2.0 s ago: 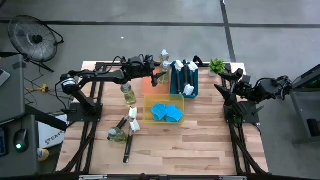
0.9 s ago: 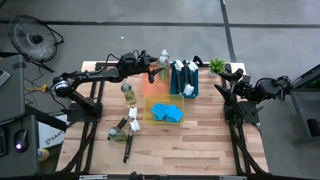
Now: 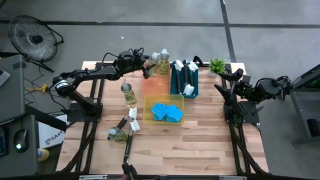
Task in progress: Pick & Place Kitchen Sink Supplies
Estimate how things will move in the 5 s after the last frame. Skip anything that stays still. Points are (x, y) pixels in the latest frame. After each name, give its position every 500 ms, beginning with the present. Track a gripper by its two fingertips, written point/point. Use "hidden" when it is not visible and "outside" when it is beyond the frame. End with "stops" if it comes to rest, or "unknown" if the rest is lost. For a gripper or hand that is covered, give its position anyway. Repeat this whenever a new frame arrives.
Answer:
robot's left gripper: (152, 56)/(155, 63) (148, 53)/(152, 59) (150, 54)/(154, 59) (149, 53)/(154, 58) (148, 50)/(154, 57) (141, 45)/(149, 53) (133, 58)/(139, 69) (124, 72)/(128, 83) (118, 79)/(121, 89) (120, 85)/(123, 96) (122, 84)/(127, 94)

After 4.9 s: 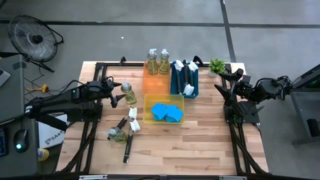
clear soap pump bottle: (129, 93) (129, 93) (129, 93) (129, 93) (128, 92) (128, 89) (131, 84) (140, 76) (149, 74) (157, 75) (163, 81)
robot's left gripper: (121, 84)/(126, 94) (125, 85)/(129, 95) (127, 83)/(131, 93) (127, 82)/(131, 92) (128, 83)/(131, 91) (127, 81)/(131, 89) (129, 74)/(133, 83) (139, 66)/(144, 75) (151, 64)/(157, 72) (155, 66)/(162, 73) (164, 73)/(168, 81)

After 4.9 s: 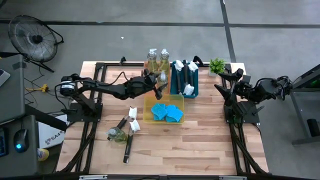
robot's left gripper: (163, 73)/(168, 82) (164, 71)/(168, 80) (166, 70)/(170, 78) (164, 69)/(169, 77) (165, 70)/(169, 78) (164, 69)/(169, 78) (164, 69)/(170, 78) (163, 66)/(169, 75) (160, 61)/(167, 71) (153, 71)/(153, 84) (135, 91)/(129, 103)

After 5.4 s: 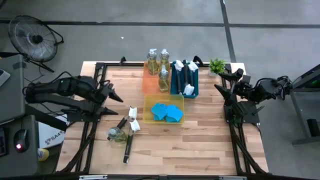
robot's left gripper: (123, 101)/(118, 113) (112, 118)/(104, 128) (108, 124)/(99, 134) (117, 126)/(108, 136) (119, 128)/(111, 138) (119, 129)/(110, 139) (121, 131)/(111, 142) (123, 133)/(114, 144) (125, 134)/(116, 145) (125, 134)/(116, 144) (125, 134)/(118, 142)

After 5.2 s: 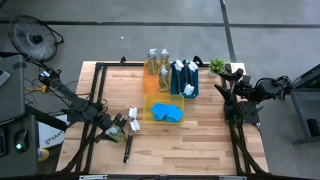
clear soap pump bottle: (117, 134) (123, 117) (130, 101) (137, 84) (148, 82) stops
robot's left gripper: (125, 134)/(118, 142) (129, 113)/(128, 123) (131, 91)/(135, 100) (140, 76)/(146, 82) (155, 74)/(159, 81) (155, 72)/(159, 80) (156, 75)/(159, 83) (156, 76)/(158, 83) (156, 77)/(157, 85) (155, 76)/(157, 83) (155, 75)/(157, 83)

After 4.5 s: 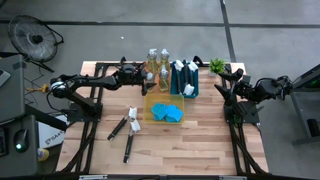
robot's left gripper: (155, 76)/(157, 83) (155, 75)/(157, 83) (155, 71)/(157, 82) (148, 69)/(151, 81) (130, 83)/(130, 94) (119, 98)/(120, 107) (112, 104)/(116, 112) (114, 108)/(121, 115) (114, 118)/(122, 125) (113, 125)/(120, 133) (113, 129)/(120, 137)

